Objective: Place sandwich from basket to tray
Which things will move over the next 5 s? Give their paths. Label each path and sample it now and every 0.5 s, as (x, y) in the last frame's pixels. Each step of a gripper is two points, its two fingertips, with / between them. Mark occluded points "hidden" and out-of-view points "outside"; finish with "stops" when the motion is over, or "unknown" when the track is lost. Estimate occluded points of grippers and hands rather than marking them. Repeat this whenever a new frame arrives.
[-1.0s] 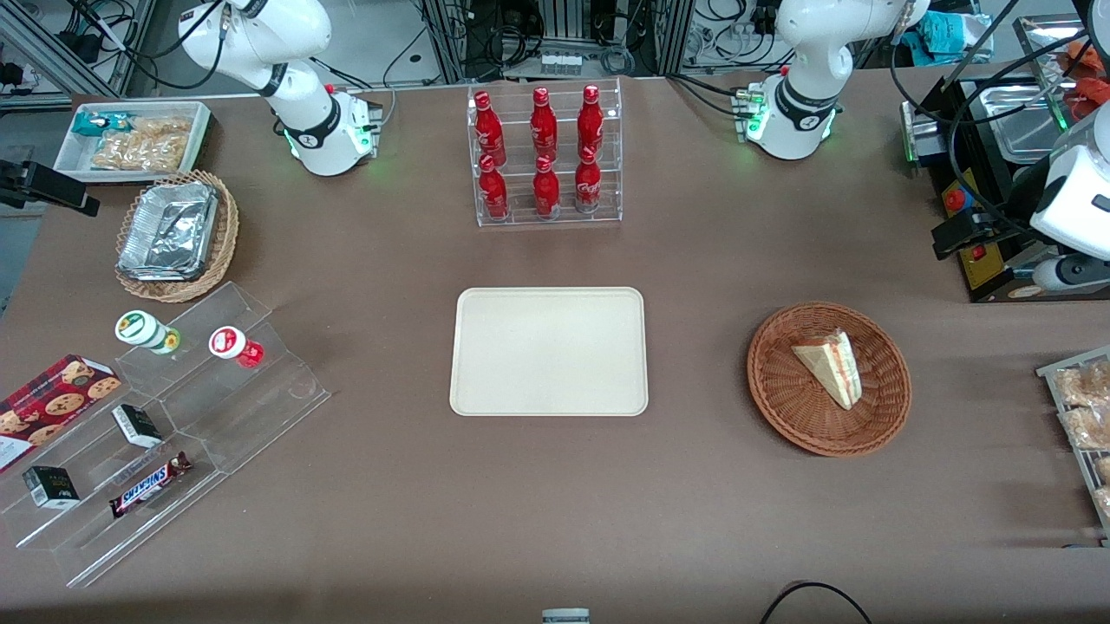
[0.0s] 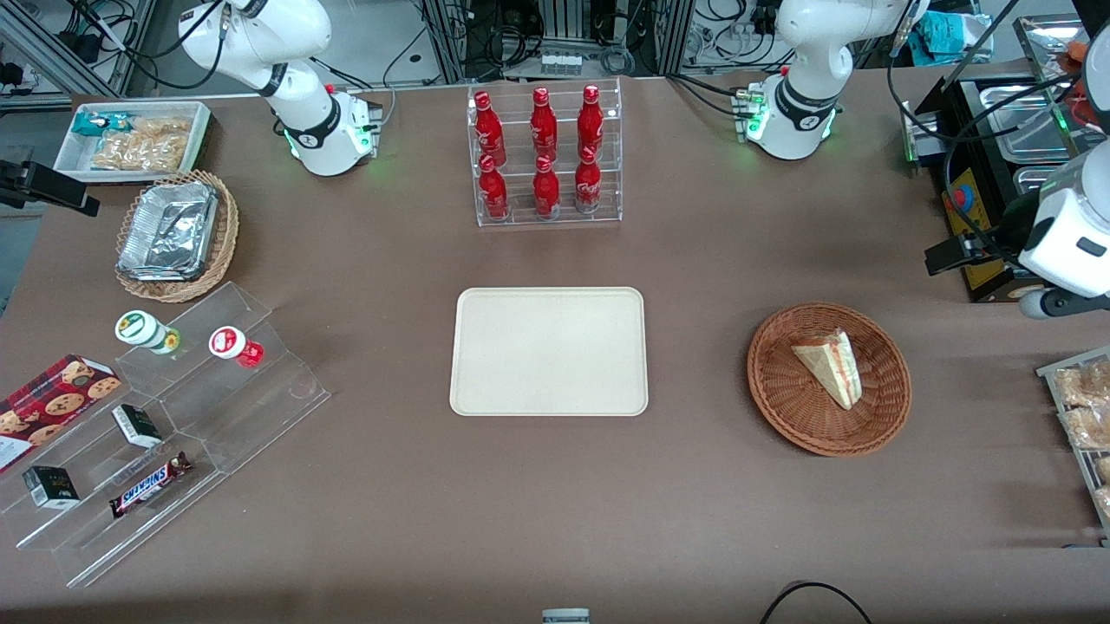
triangular sandwich: (832, 366) (832, 366) (832, 366) (832, 366) (832, 366) (832, 366) (830, 367) (817, 376) (771, 380) (658, 370) (575, 358)
gripper: (932, 268)/(1001, 253) (934, 298)/(996, 281) (868, 359)/(915, 336) (849, 379)/(889, 353) (830, 383)/(867, 358) (816, 378)/(852, 354) (809, 374)/(836, 355) (819, 372)/(829, 365) (769, 377)/(783, 372) (637, 348)/(648, 346) (564, 339)/(572, 338)

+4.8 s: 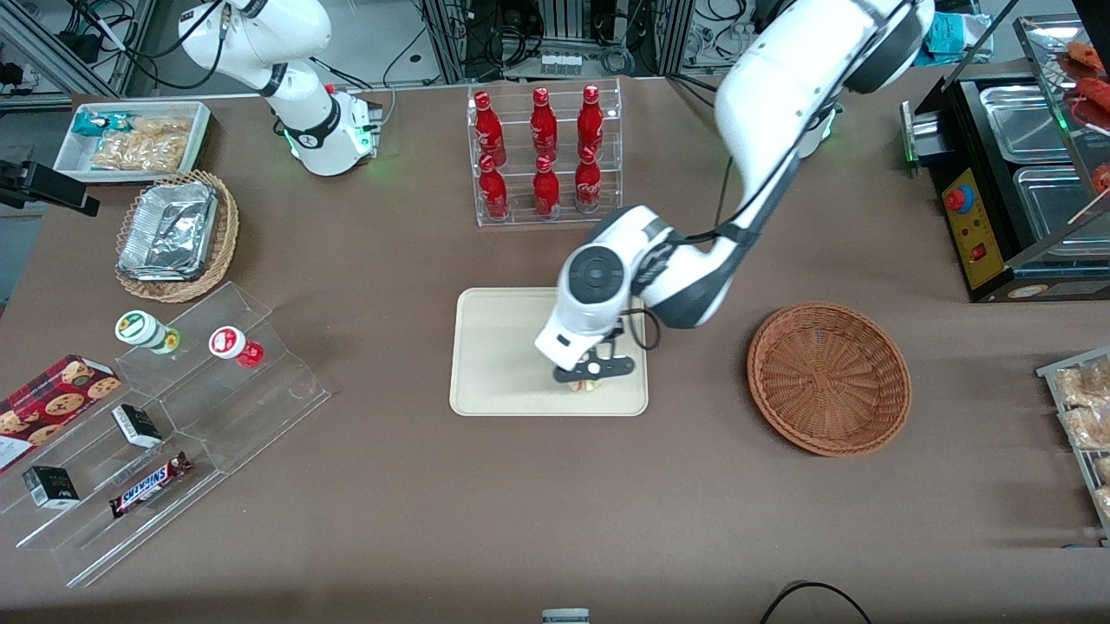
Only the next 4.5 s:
triangular sandwich: (583, 359) (562, 355) stops
gripper: (577, 343)/(585, 342) (550, 339)/(561, 338) (538, 344)/(569, 341) (530, 348)/(576, 343) (573, 371)/(623, 359) (690, 367)/(747, 347) (849, 317)/(916, 306) (926, 251)/(998, 244) (930, 241)/(1003, 230) (906, 239)/(977, 228)

